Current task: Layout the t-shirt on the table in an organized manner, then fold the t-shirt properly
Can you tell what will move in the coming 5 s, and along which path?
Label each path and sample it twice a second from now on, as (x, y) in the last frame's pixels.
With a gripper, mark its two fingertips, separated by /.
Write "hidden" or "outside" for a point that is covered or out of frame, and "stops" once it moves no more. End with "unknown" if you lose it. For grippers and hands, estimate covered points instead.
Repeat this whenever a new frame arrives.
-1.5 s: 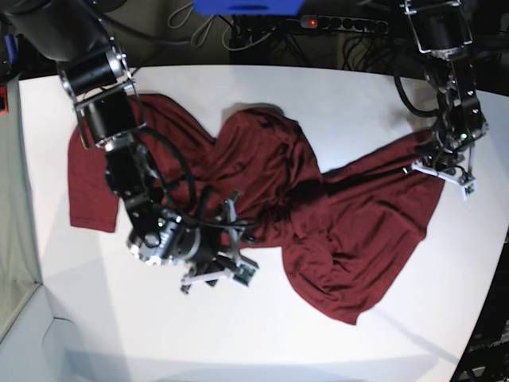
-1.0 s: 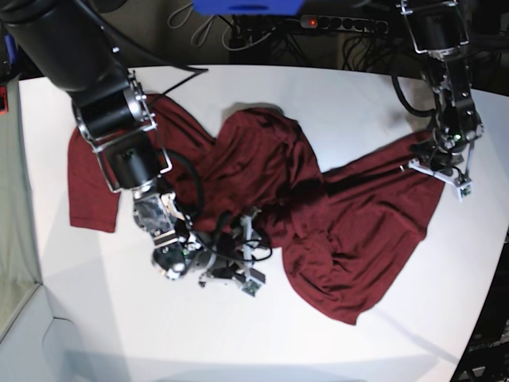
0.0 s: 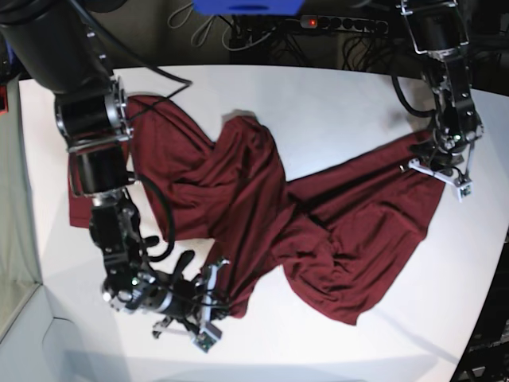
dark red t-shirt: (261, 209) (260, 216) (260, 223) (259, 226) (259, 226) (259, 225) (255, 218) (249, 208) (246, 203) (246, 201) (244, 197)
robot's left gripper: (429, 164)/(428, 164) (429, 161)/(429, 162) (430, 160)/(429, 160) (430, 160)/(429, 160) (430, 164)/(429, 164) (429, 166)/(429, 166) (428, 170)/(428, 170) (407, 178)/(407, 178) (410, 196)/(409, 196) (414, 161)/(413, 161) (422, 141)/(421, 141)
robot's right gripper: (228, 309)/(226, 310) outside outside (210, 375)/outside (172, 255)/(165, 259) (153, 180)/(153, 180) (148, 132)/(147, 132) (146, 87)/(145, 87) (110, 147)/(109, 147) (123, 164)/(122, 165) (117, 129)/(116, 129)

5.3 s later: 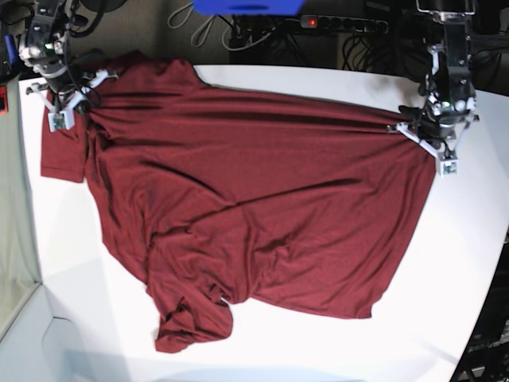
dark red t-shirt: (243, 194) (244, 188) (245, 187) (248, 188) (247, 187) (247, 187) (248, 185) stops
robot's left gripper: (421, 141)/(421, 141) (420, 139)/(419, 139) (415, 137)/(414, 137) (433, 167)/(407, 169) (395, 262)/(371, 265) (378, 269)/(355, 270) (415, 255)/(392, 256) (403, 260)/(379, 260) (399, 290)/(375, 290) (422, 259)/(400, 261) (419, 261)/(397, 262)
robot's right gripper: (87, 113)/(86, 113) (79, 107)/(78, 107) (105, 144)/(104, 144) (112, 167)/(111, 167) (106, 252)/(105, 252) (132, 265)/(132, 265) (124, 247)/(123, 247) (60, 256)/(60, 256) (101, 281)/(100, 281) (125, 258)/(124, 258) (93, 253)/(92, 252)

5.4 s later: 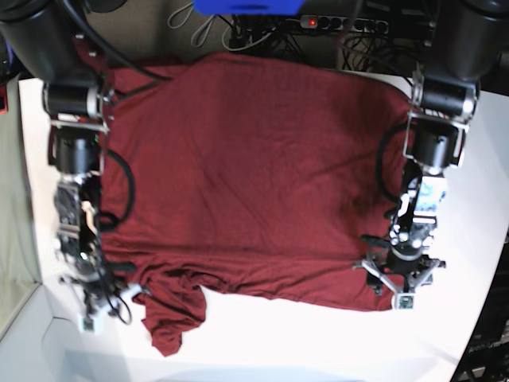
dark red t-shirt: (246, 182) (246, 182) (246, 182) (241, 189) (238, 190) (236, 187) (237, 184) (239, 181) stops
robot's left gripper: (401, 292)/(377, 292) (411, 236)/(386, 237) (426, 183)/(402, 183) (427, 187)/(403, 189) (411, 210)/(386, 209) (423, 173)/(395, 170) (422, 129)/(397, 126) (414, 96)/(389, 92) (427, 73)/(401, 68) (430, 137)/(405, 136) (414, 182)/(390, 181)
robot's right gripper: (116, 314)/(116, 314) (142, 321)/(141, 321) (134, 224)/(133, 224) (116, 210)/(115, 210) (103, 235)/(102, 235) (114, 212)/(113, 212) (121, 184)/(120, 184) (125, 173)/(124, 173) stops

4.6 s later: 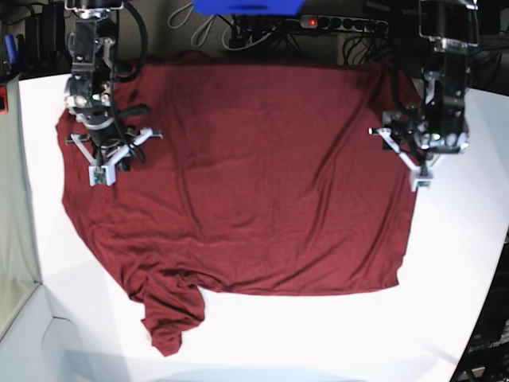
dark red t-shirt: (239, 177) (241, 181) (245, 182) (247, 182) (248, 182) (243, 185) (243, 185) (243, 185) (246, 189) (251, 193) (252, 193)
robot's left gripper: (418, 138)/(393, 137) (417, 188)/(393, 187) (422, 227)/(397, 226) (422, 198)/(396, 196) (420, 152)/(396, 149) (432, 174)/(406, 172) (412, 230)/(387, 231) (396, 242)/(372, 240) (404, 248)/(381, 247) (422, 258)/(400, 258) (419, 299)/(395, 299)
robot's right gripper: (127, 171)/(126, 171) (125, 179)/(124, 179) (118, 188)/(117, 188) (105, 187)/(105, 187) (103, 195)/(103, 195) (82, 236)/(81, 236) (81, 248)/(81, 248) (93, 210)/(93, 210) (90, 244)/(90, 244) (108, 277)/(107, 277) (75, 272)/(74, 272)

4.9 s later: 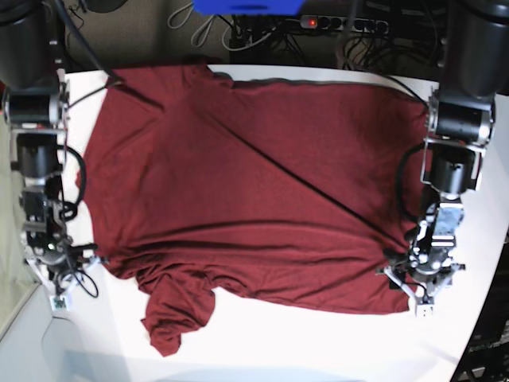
dark red t-shirt: (251, 193) (252, 193) (253, 199) (253, 210) stops
robot's left gripper: (422, 289)/(399, 290) (414, 241)/(389, 240) (418, 203)/(394, 204) (422, 236)/(400, 239) (414, 264)/(390, 265) (377, 219)/(349, 215) (304, 150)/(276, 140) (267, 149)/(240, 134) (352, 143)/(324, 135) (376, 128)/(349, 123) (372, 136)/(344, 130)
robot's right gripper: (79, 284)/(78, 284) (92, 222)/(91, 222) (109, 211)/(108, 211) (107, 249)/(107, 249) (93, 265)/(93, 265) (45, 210)/(45, 210) (99, 142)/(99, 142) (167, 100)/(166, 100) (217, 113)/(216, 113) (215, 151)/(214, 151) (198, 125)/(190, 127)

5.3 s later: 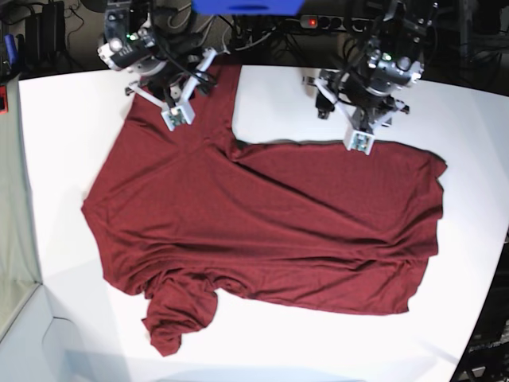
robot's left gripper: (348, 126)/(321, 118) (349, 124)/(322, 116) (355, 125)/(328, 116) (353, 130)/(325, 122) (342, 146)/(314, 138) (256, 106)/(218, 82) (242, 112)/(200, 87) (223, 115)/(187, 85) (213, 115)/(211, 114) (247, 197)/(245, 196) (210, 249)/(209, 249)
robot's right gripper: (209, 91)/(196, 96) (221, 98)/(208, 102) (240, 119)/(239, 120) (189, 200)/(188, 201) (181, 274)/(180, 275) (176, 245)/(174, 246) (172, 239)/(171, 239) (172, 236)/(171, 236) (165, 238)/(163, 238) (161, 212)/(159, 213) (173, 178)/(172, 178)

